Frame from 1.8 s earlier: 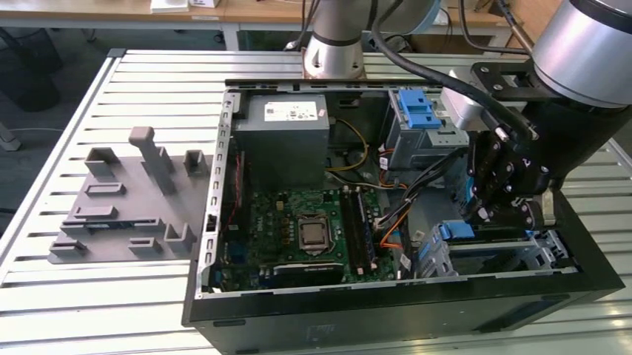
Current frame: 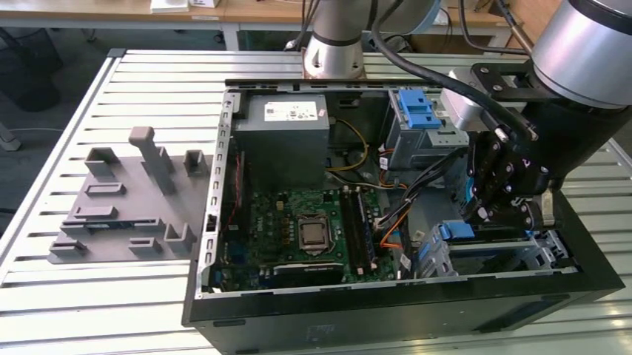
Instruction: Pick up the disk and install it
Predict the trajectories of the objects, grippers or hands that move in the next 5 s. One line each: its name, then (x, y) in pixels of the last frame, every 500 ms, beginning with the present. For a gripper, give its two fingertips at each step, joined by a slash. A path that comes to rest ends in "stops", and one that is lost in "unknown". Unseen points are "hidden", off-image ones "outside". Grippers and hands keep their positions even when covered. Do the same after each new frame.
gripper: (473, 217)/(473, 217) (479, 217)/(479, 217) (487, 216)/(487, 216) (495, 215)/(495, 216) (497, 214)/(497, 214) stops

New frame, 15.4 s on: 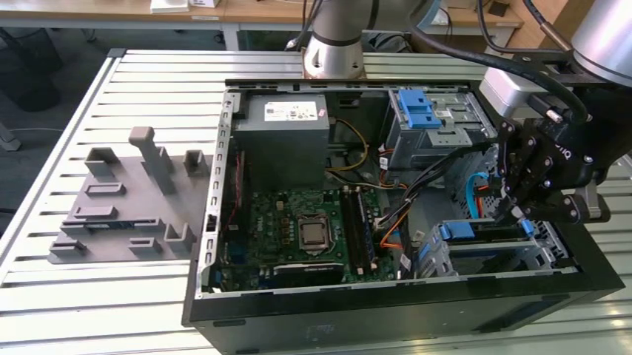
gripper: (505, 218)/(505, 219) (505, 219)/(506, 220) (505, 219)/(506, 220) (506, 219)/(506, 220) (514, 218)/(514, 218) (512, 210)/(512, 211) (512, 203)/(512, 203) (511, 195)/(511, 195) (509, 187)/(509, 188) stops

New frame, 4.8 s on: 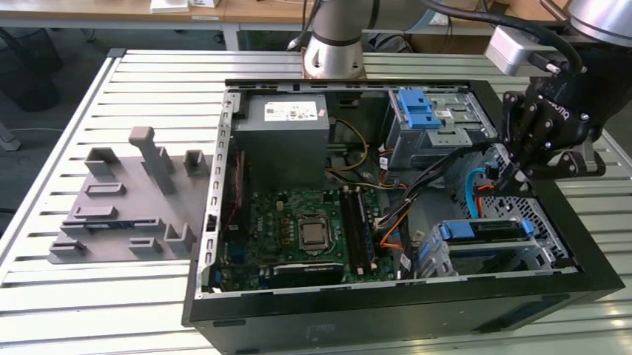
gripper: (508, 186)/(508, 186) (506, 184)/(509, 189) (504, 181)/(510, 190) (504, 181)/(510, 190) (504, 183)/(510, 192) (506, 186)/(509, 190) (508, 187)/(510, 191) (509, 198)/(511, 202) (509, 204)/(511, 208) (504, 205)/(507, 210) (506, 210)/(508, 214)

